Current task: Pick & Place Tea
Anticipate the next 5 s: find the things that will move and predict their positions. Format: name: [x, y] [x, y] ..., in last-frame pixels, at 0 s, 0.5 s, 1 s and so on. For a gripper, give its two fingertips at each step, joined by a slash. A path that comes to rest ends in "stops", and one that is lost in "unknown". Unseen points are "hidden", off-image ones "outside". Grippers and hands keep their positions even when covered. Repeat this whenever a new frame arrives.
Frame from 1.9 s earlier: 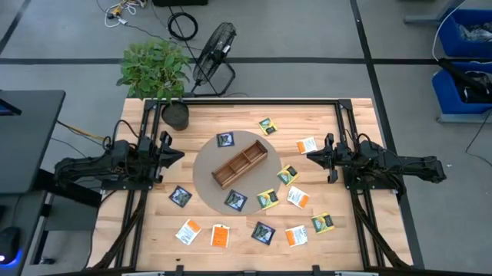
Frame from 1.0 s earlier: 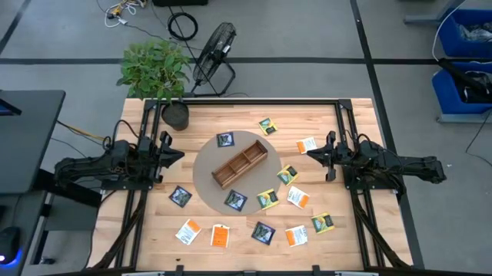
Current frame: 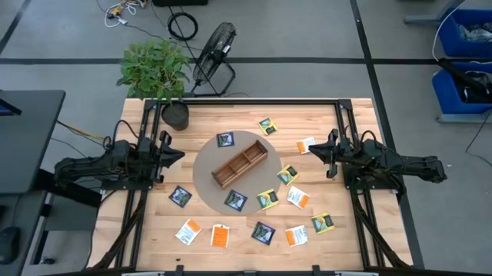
orange and white tea packet: [307, 146] [307, 146] [307, 146] hidden [307, 146] [307, 146] hidden [279, 168] stops
robot's left gripper: [185, 153]/[185, 155] [185, 154]/[185, 155] [185, 154]/[185, 155] [186, 154]/[186, 156] [186, 154]/[186, 156] [186, 154]/[186, 155] [186, 154]/[186, 155] [194, 156]/[194, 157] [210, 152]/[210, 159] stops
robot's right gripper: [308, 149]/[308, 146] [300, 147]/[303, 137] [298, 153]/[300, 143] [304, 156]/[306, 146] [308, 153]/[309, 145] [308, 150]/[308, 149] [302, 153]/[302, 153] [281, 164]/[281, 164] [291, 169]/[290, 165] [288, 177]/[286, 165] [285, 178]/[284, 167]

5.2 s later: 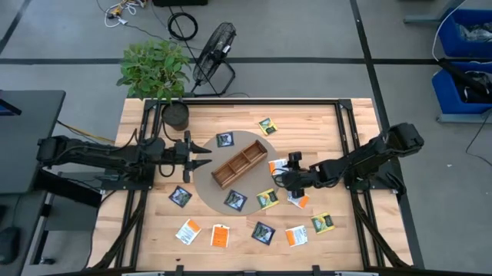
orange and white tea packet: [278, 166] [279, 166] [279, 167] [277, 172] [277, 174] [277, 174] [277, 173] [277, 172] hidden [256, 162] [256, 161]
robot's left gripper: [212, 152]/[212, 160] [212, 152]/[212, 160] [212, 152]/[212, 160] [212, 152]/[212, 160] [212, 152]/[212, 160] [212, 152]/[212, 161] [212, 153]/[212, 161] [212, 153]/[212, 161] [217, 154]/[217, 162] [239, 158]/[239, 167] [249, 158]/[249, 166]
robot's right gripper: [284, 177]/[283, 166] [285, 175]/[284, 169] [285, 173]/[285, 173] [280, 179]/[280, 179] [282, 183]/[282, 183] [283, 188]/[282, 177] [282, 181]/[282, 173] [283, 176]/[283, 176] [275, 181]/[275, 181] [267, 166]/[267, 166] [266, 164]/[266, 164]

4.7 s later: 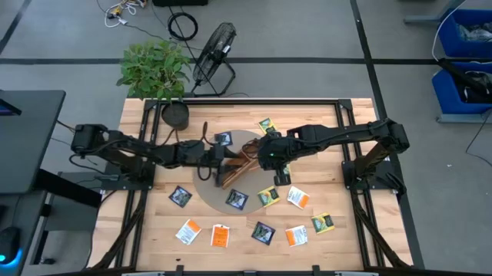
orange and white tea packet: [256, 162] [255, 160] [254, 160] [252, 159] [251, 160] [249, 161] [236, 163] [230, 164] [233, 163] [237, 160] [246, 156]
robot's left gripper: [244, 157]/[244, 166] [248, 162]/[247, 171] [249, 158]/[249, 167] [248, 161]/[248, 170] [249, 158]/[249, 166] [248, 162]/[248, 162] [231, 162]/[231, 163] [223, 165]/[223, 166] [223, 164]/[223, 165] [224, 164]/[225, 166] [220, 163]/[221, 171]
robot's right gripper: [266, 165]/[266, 165] [273, 162]/[273, 162] [267, 162]/[267, 162] [266, 160]/[266, 160] [262, 161]/[262, 161] [260, 164]/[260, 162] [257, 170]/[255, 160] [240, 167]/[238, 157] [235, 167]/[234, 162] [238, 162]/[238, 162] [257, 154]/[257, 154]

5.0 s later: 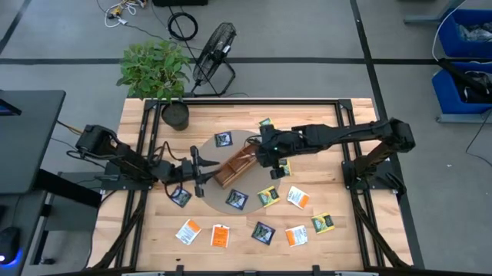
orange and white tea packet: [246, 156] [252, 153] hidden hidden hidden hidden hidden hidden hidden [251, 144] [251, 144]
robot's right gripper: [257, 154]/[257, 154] [261, 143]/[261, 143] [259, 145]/[259, 145] [260, 142]/[260, 142] [256, 145]/[256, 145] [257, 146]/[257, 146] [253, 145]/[252, 143] [248, 142]/[243, 134] [251, 158]/[248, 148] [264, 183]/[261, 174] [276, 189]/[274, 179]

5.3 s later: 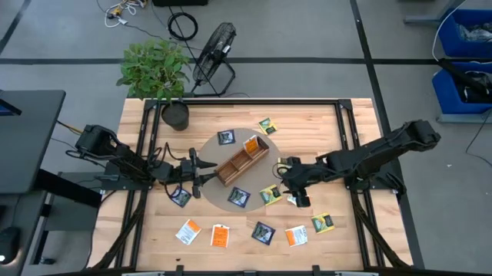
orange and white tea packet: [298, 197] [298, 197] [298, 197] [298, 197] hidden hidden hidden hidden [287, 201] stops
robot's right gripper: [284, 193]/[282, 183] [297, 189]/[296, 180] [294, 191]/[292, 183] [294, 193]/[291, 185] [293, 199]/[289, 191] [293, 200]/[288, 193] [289, 196]/[289, 196] [282, 197]/[282, 197] [278, 198]/[278, 194] [289, 194]/[288, 183] [291, 193]/[289, 182]

